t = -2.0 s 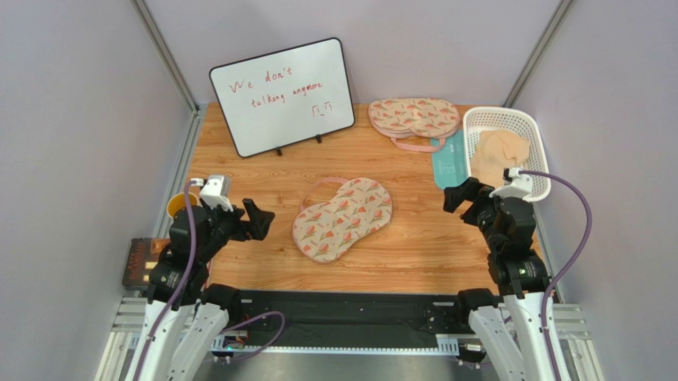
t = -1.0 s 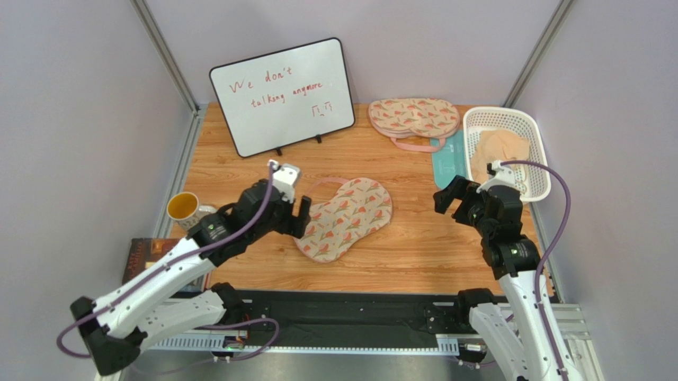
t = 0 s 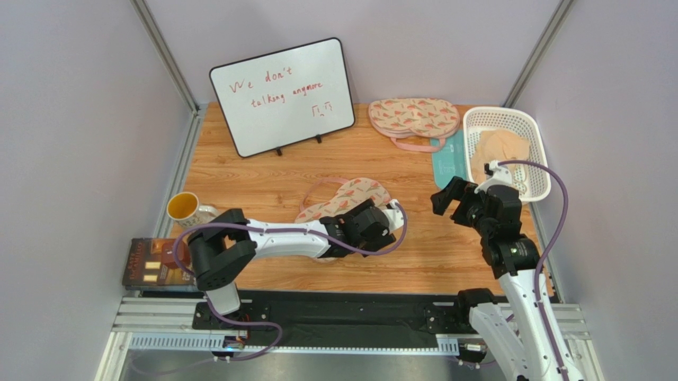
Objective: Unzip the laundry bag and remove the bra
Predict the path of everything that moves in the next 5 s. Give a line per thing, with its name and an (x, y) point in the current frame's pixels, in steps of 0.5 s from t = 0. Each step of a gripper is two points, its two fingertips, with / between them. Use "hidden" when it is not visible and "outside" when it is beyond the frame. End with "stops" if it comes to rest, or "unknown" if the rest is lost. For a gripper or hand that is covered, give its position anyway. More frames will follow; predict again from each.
pink patterned laundry bag: (342, 219) (342, 218) (340, 214) (332, 224) (325, 239) (320, 243) (313, 248) (311, 249) stops
robot's left gripper: (359, 217)/(373, 240) (365, 216)/(377, 234) (367, 227)/(367, 227) (357, 239)/(357, 239) (347, 250)/(347, 250) (345, 255)/(345, 255) stops
robot's right gripper: (433, 197)/(461, 205) (432, 197)/(460, 206) (424, 200)/(451, 207) (396, 225)/(419, 224) (379, 246)/(397, 237) (368, 259)/(387, 248) (353, 254)/(372, 244) (354, 254)/(371, 246) (358, 257)/(370, 250) (358, 252)/(367, 247) (364, 248)/(364, 248)

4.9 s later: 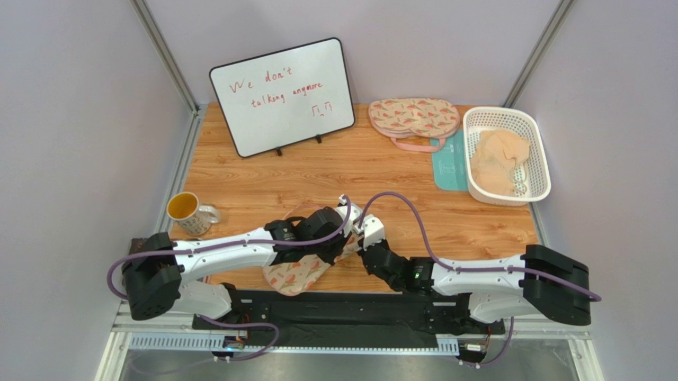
pink patterned laundry bag: (311, 252) (314, 256) (318, 251) (319, 254) (322, 254) (324, 254) (325, 254) (325, 257) (330, 254) (335, 249) (340, 241)
robot's left gripper: (342, 253)/(342, 253) (341, 255)/(341, 255) (341, 256)/(341, 256) (350, 242)/(363, 260) (359, 243)/(372, 262) (364, 245)/(373, 256) (369, 253)/(369, 253) (362, 262)/(362, 262) (349, 267)/(351, 270) (320, 260)/(337, 271) (307, 262)/(326, 269)
robot's right gripper: (363, 249)/(363, 249) (369, 243)/(369, 243) (376, 238)/(376, 238) (378, 246)/(378, 246) (380, 248)/(380, 248) (382, 251)/(382, 251) (382, 251)/(382, 251) (382, 251)/(382, 251) (374, 251)/(374, 251) (393, 245)/(393, 245) (396, 245)/(396, 245)

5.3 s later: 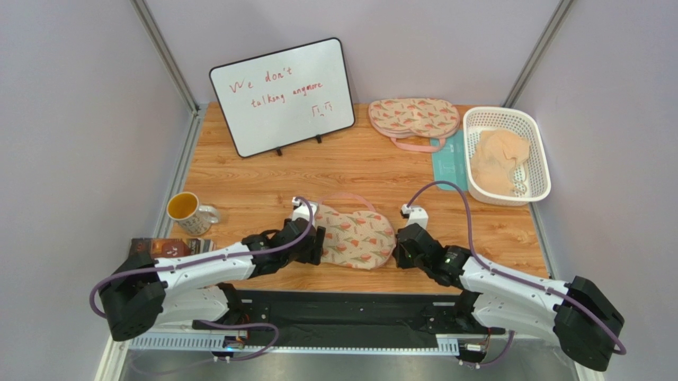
robot's left gripper: (303, 245)/(322, 251) (318, 208)/(339, 219) (354, 250)/(364, 274) (367, 248)/(377, 272) (368, 253)/(371, 260) (365, 257)/(365, 257) (345, 262)/(345, 262) (333, 261)/(337, 268) (361, 251)/(373, 270) (369, 257)/(379, 275) (364, 251)/(373, 265)

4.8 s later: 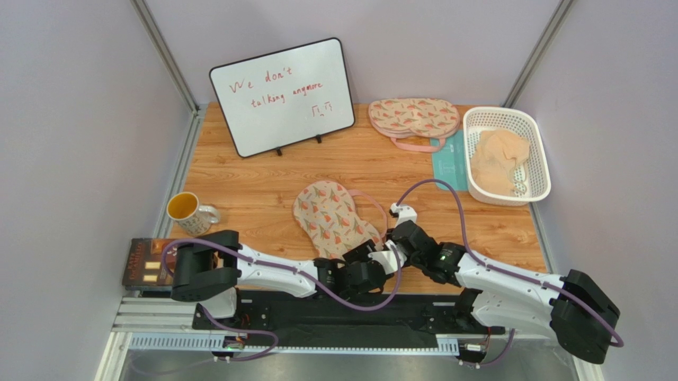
robot's left gripper: (364, 251)/(375, 268) (367, 258)/(367, 258) (356, 262)/(356, 262) (337, 262)/(337, 262) (323, 260)/(330, 267) (349, 249)/(363, 267) (359, 254)/(371, 272) (360, 263)/(360, 263) (343, 263)/(343, 263) (318, 262)/(318, 262) (310, 253)/(328, 271)

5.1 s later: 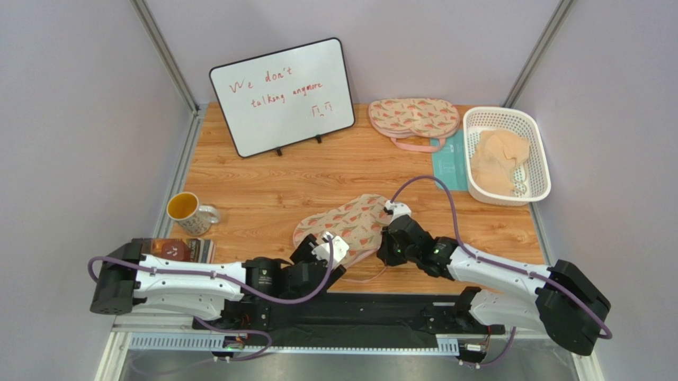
pink patterned laundry bag: (342, 231) (342, 231) (342, 231) (342, 231) (338, 232) (328, 235) (328, 234) (329, 233) (331, 231) stops
robot's left gripper: (315, 251)/(333, 270) (352, 251)/(367, 273) (356, 250)/(370, 271) (355, 254)/(359, 258) (347, 258)/(347, 258) (329, 257)/(329, 257) (313, 254)/(328, 270) (299, 253)/(321, 263) (297, 249)/(318, 255) (313, 227)/(336, 243) (352, 244)/(365, 269)

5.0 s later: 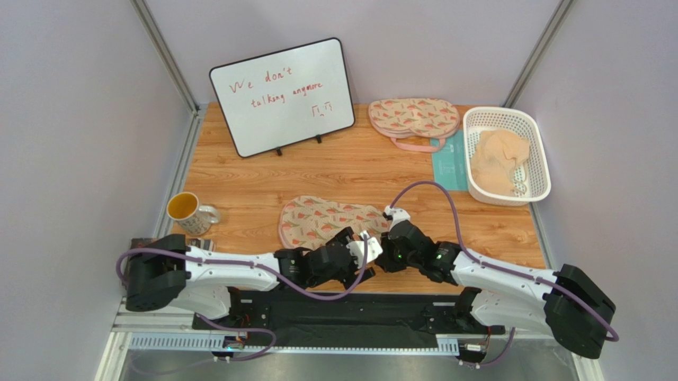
pink patterned laundry bag: (333, 229) (333, 228) (332, 228) (329, 227) (325, 227) (329, 229) (332, 228) (341, 222) stops
robot's left gripper: (352, 244)/(365, 269) (356, 246)/(366, 267) (358, 253)/(358, 253) (347, 255)/(347, 255) (334, 258)/(335, 258) (306, 247)/(328, 262) (297, 246)/(320, 257) (304, 231)/(326, 242) (317, 236)/(336, 256) (349, 252)/(359, 279) (356, 260)/(357, 262)

